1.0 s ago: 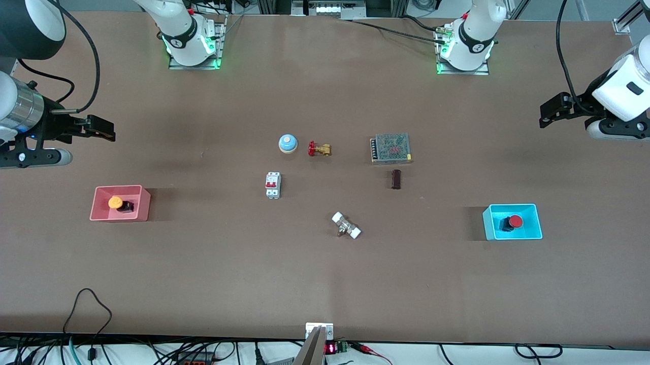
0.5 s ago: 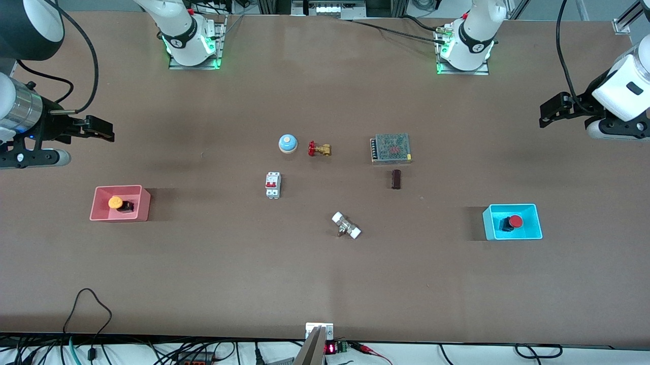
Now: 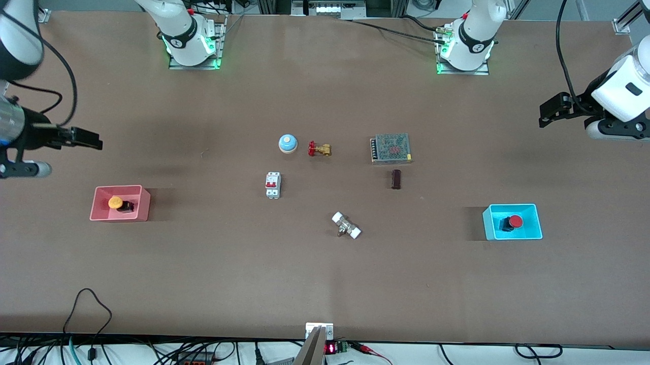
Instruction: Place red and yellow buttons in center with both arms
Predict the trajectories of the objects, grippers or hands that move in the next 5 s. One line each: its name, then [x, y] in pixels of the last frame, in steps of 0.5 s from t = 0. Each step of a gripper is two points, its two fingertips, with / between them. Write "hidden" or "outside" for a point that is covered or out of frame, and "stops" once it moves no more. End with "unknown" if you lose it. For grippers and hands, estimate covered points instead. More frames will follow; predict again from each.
yellow push button: [121, 204] [121, 204] [121, 204] [121, 204] [121, 204] [120, 203] [114, 199] [145, 177] [201, 184] [210, 192] [211, 193]
robot's left gripper: [541, 124]/[583, 126] [533, 141]/[572, 143] [526, 205]/[560, 206] [506, 221]/[536, 222] [499, 223]/[528, 224] [502, 227]/[519, 228] [511, 224]/[522, 225] [487, 220]/[500, 222] [409, 228]/[420, 228] [394, 229]/[408, 228] [394, 227]/[422, 225]
robot's right gripper: [63, 145]/[100, 146] [67, 190]/[102, 188] [88, 205]/[119, 203] [98, 206]/[127, 203] [105, 208]/[134, 204] [114, 209]/[130, 207] [113, 207]/[125, 205] [134, 181]/[148, 179] [194, 192]/[207, 190] [204, 197]/[215, 196] [204, 197]/[217, 196]

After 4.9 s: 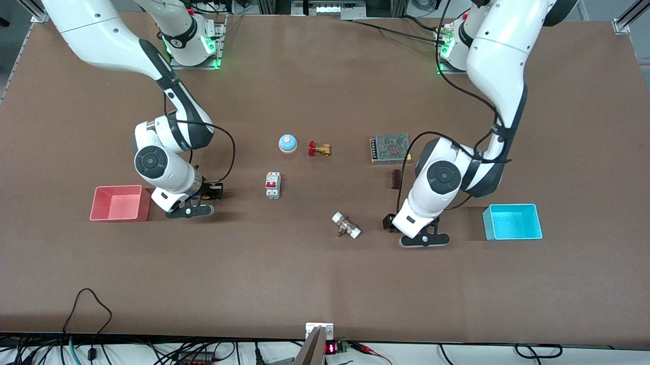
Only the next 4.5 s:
robot's left gripper: [391, 229]/[418, 228] [430, 206]/[464, 208] [505, 165]/[543, 173] [533, 152]/[573, 157] [529, 132]/[568, 137] stops
robot's right gripper: [205, 197]/[216, 196] [195, 199]/[221, 197] [136, 191]/[167, 195] [73, 159]/[110, 165] [64, 149]/[101, 155] stops

